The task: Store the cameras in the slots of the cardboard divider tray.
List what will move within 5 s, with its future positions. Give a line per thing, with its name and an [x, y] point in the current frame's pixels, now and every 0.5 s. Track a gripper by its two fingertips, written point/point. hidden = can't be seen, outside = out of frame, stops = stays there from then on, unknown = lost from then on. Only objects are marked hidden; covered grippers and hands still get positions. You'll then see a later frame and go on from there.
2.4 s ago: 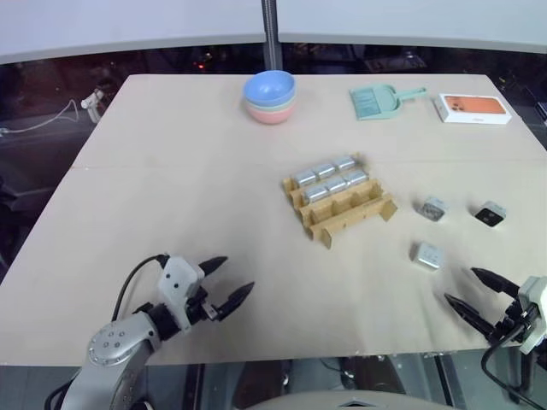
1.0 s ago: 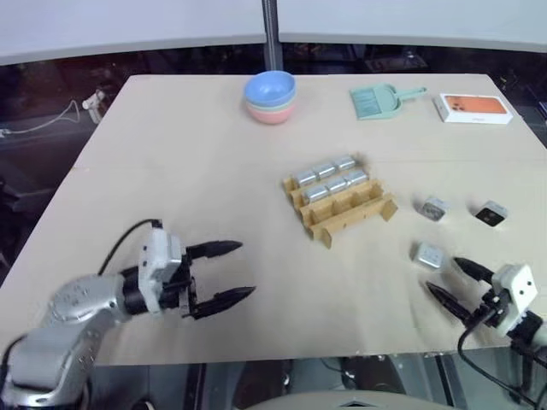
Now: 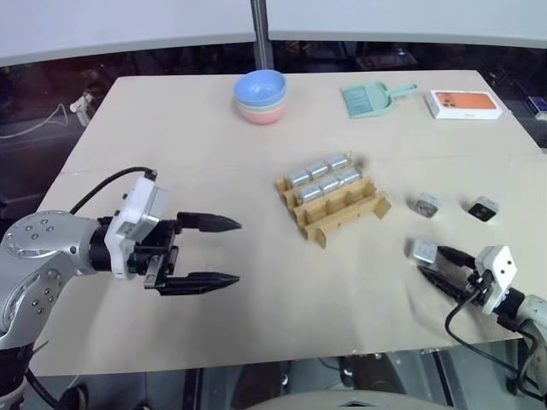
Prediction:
small silver camera: [423, 251] [423, 249] [406, 239] [375, 226] [310, 242] [300, 240] [298, 242] [319, 210] [319, 205] [324, 199] [322, 200]
left gripper: [242, 226]/[240, 278] [242, 229]/[240, 281] [248, 230]/[248, 276] [263, 228]/[267, 262] [289, 231]/[292, 248] [292, 238]/[297, 252] [289, 240]/[293, 246] [309, 209]/[315, 216] [312, 200]/[316, 211] [318, 193]/[322, 204] [317, 196]/[320, 207]
right gripper: [434, 247]/[417, 266] [430, 242]/[412, 259] [414, 237]/[401, 252] [383, 221]/[372, 242] [313, 227]/[309, 256] [307, 224]/[304, 255] [304, 224]/[303, 257] [384, 225]/[367, 266] [483, 201]/[463, 245] [491, 228]/[473, 276] [490, 232]/[471, 281]

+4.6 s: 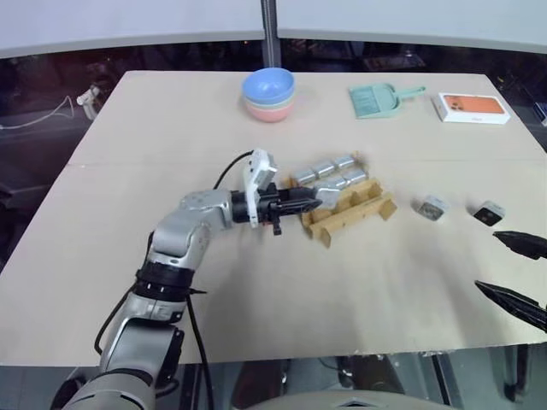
small silver camera: [326, 198] [321, 201] [322, 208] [323, 209] [325, 209] [325, 210] [325, 210] [320, 209] stops
silver camera with black face: [490, 214] [491, 214] [490, 214] [490, 214] [489, 214] [489, 213] [489, 213] [483, 208] [483, 209] [478, 206] [467, 196]
left gripper: [319, 192]/[323, 202] [316, 197]/[319, 208] [316, 204]/[320, 215] [319, 202]/[325, 217] [326, 179]/[341, 211] [295, 139]/[309, 176] [233, 111]/[237, 165] [238, 130]/[238, 183] [243, 135]/[244, 189] [245, 144]/[246, 196] [256, 153]/[258, 201]
right gripper: [492, 233]/[474, 282] [489, 231]/[470, 281] [491, 230]/[468, 276] [490, 228]/[466, 273] [490, 225]/[464, 268] [479, 215]/[456, 250] [478, 213]/[448, 229] [515, 203]/[476, 213] [499, 205]/[470, 214] [489, 201]/[471, 207] [478, 189]/[463, 195]

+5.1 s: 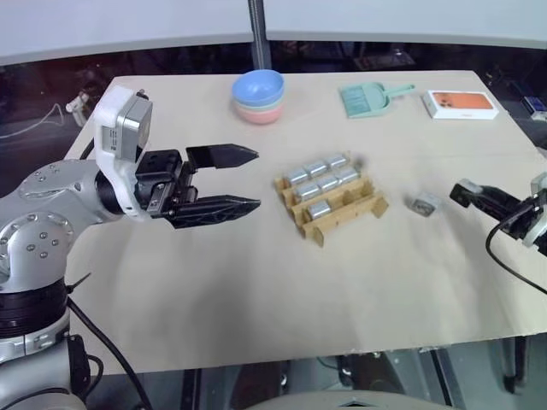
silver camera with black face: [464, 193] [369, 196] [344, 197] [353, 191] [345, 191] [341, 194] [339, 197] [339, 202] stops
left gripper: [259, 155]/[262, 202] [314, 175]/[319, 216] [307, 177]/[311, 218] [269, 179]/[273, 222] [240, 182]/[245, 229] [220, 186]/[226, 234] [220, 186]/[224, 236] [218, 188]/[223, 237] [218, 189]/[223, 239] [222, 189]/[226, 239] [230, 188]/[233, 238]
right gripper: [475, 186]/[461, 192] [379, 184]/[368, 198] [351, 184]/[341, 200] [357, 179]/[346, 194] [349, 179]/[340, 196] [344, 182]/[337, 200] [344, 184]/[338, 203] [343, 190]/[343, 207] [342, 193]/[349, 213] [343, 181]/[355, 223] [369, 154]/[368, 195]

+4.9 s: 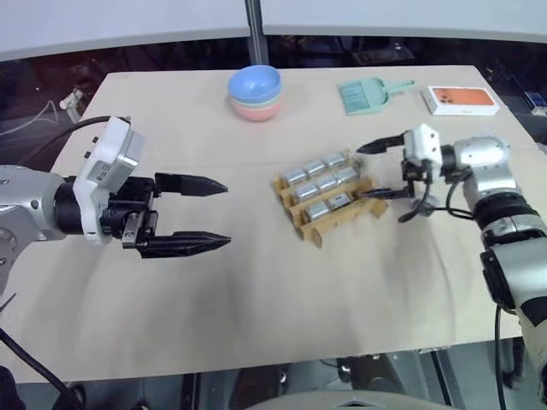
small silver camera: [423, 204] [428, 204] [430, 204] [427, 203] [428, 204] [430, 203] [430, 201] [432, 198] [430, 198] [427, 197] [422, 189]
left gripper: [228, 190]/[232, 239] [237, 186]/[238, 235] [246, 184]/[244, 232] [244, 188]/[243, 236] [246, 188]/[246, 235] stops
right gripper: [356, 151]/[356, 194] [406, 165]/[396, 200] [444, 179]/[425, 205] [438, 190]/[422, 215] [437, 187]/[424, 210] [433, 189]/[424, 206] [433, 188]/[423, 208] [436, 186]/[424, 212] [439, 187]/[426, 212] [438, 187]/[425, 210] [431, 183]/[420, 203]

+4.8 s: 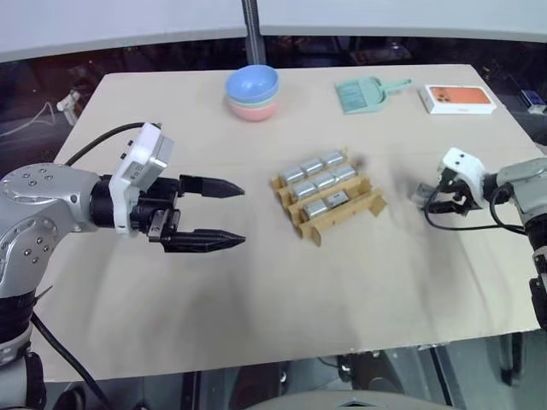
small silver camera: [423, 195] [421, 180] [361, 185] [320, 189] [321, 189] [319, 189] [316, 188] [313, 184] [348, 162] [360, 169] [361, 181]
left gripper: [245, 192]/[246, 239] [246, 190]/[248, 236] [282, 193]/[287, 214] [279, 187]/[291, 208] [227, 188]/[232, 228] [195, 197]/[206, 242] [197, 198]/[209, 242] [200, 199]/[212, 243] [210, 194]/[220, 237] [217, 188]/[224, 230] [220, 186]/[227, 228]
right gripper: [433, 187]/[421, 208] [427, 176]/[417, 194] [377, 175]/[372, 195] [344, 171]/[340, 208] [333, 170]/[347, 188] [315, 177]/[332, 202] [312, 177]/[329, 200] [310, 175]/[325, 192] [346, 151]/[352, 171] [358, 158]/[365, 179] [357, 167]/[367, 189]

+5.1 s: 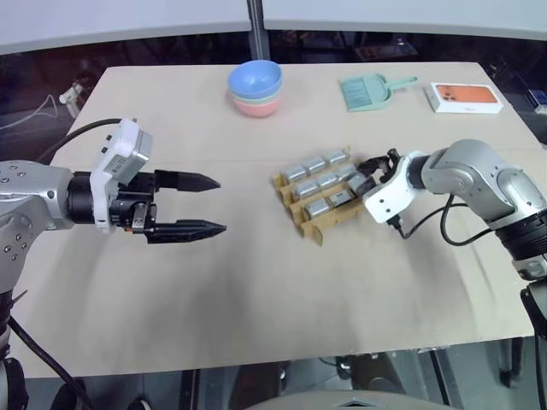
small silver camera: [361, 184] [363, 185] [365, 186] [360, 185] [354, 180] [358, 177] [365, 180] [362, 186] [362, 189] [368, 192] [363, 190]
left gripper: [220, 185]/[227, 227] [221, 185]/[227, 227] [223, 189]/[229, 230] [221, 188]/[228, 230] [221, 184]/[228, 227] [221, 182]/[228, 225] [221, 184]/[228, 226] [220, 184]/[227, 227] [219, 185]/[226, 229] [220, 196]/[227, 239] [222, 244]/[241, 274]
right gripper: [356, 168]/[367, 191] [361, 161]/[373, 199] [361, 164]/[371, 196] [361, 168]/[365, 192] [357, 168]/[359, 186] [361, 168]/[364, 183] [367, 172]/[370, 187] [364, 177]/[368, 193] [358, 170]/[370, 204] [397, 173]/[399, 213] [438, 254]/[424, 291]

